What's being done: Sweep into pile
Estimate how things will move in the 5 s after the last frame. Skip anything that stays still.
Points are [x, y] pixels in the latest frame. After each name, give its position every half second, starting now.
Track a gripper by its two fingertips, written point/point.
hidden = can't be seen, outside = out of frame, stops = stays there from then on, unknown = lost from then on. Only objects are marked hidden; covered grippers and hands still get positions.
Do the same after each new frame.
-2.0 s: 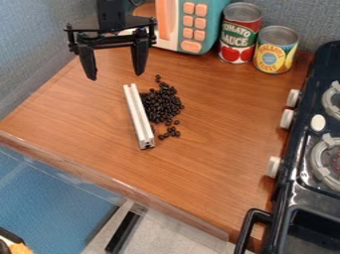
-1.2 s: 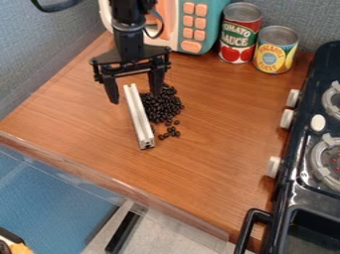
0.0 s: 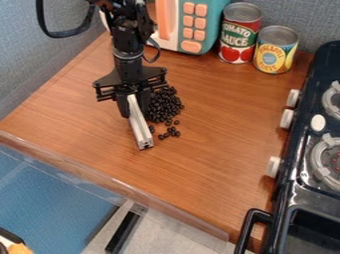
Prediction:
silver metal bar: [137, 117] [136, 113] [131, 90] [120, 115] [119, 119] [127, 115] [146, 114] [162, 116] [170, 113] [176, 106] [152, 75]
pile of black beans: [162, 108] [162, 108] [162, 108] [162, 108] [162, 108] [162, 108] [166, 107] [175, 107] [180, 107] [185, 106] [185, 106]
black robot gripper: [126, 117]/[145, 114] [125, 114]/[144, 110] [118, 92]/[138, 86] [109, 115]/[127, 111] [108, 119]/[126, 116] [117, 114]/[134, 110] [135, 112]/[152, 109] [152, 115]/[169, 111] [160, 112]/[177, 108] [166, 105]/[183, 100] [141, 74]/[160, 67]

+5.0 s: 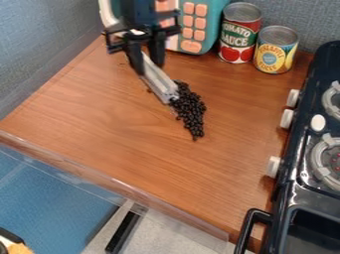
silver metal bar: [152, 75] [130, 76] [127, 89] [136, 94] [144, 99] [146, 100] [147, 99] [155, 98] [154, 90] [148, 77] [132, 96]
black robot gripper: [141, 74]/[160, 67] [119, 75]/[137, 71] [117, 88]/[134, 86] [126, 93]/[143, 91] [135, 98]/[151, 96] [137, 98]/[154, 96] [139, 97]/[155, 96] [146, 96]/[163, 95] [144, 87]/[162, 86] [137, 72]/[155, 70] [122, 92]/[139, 91]

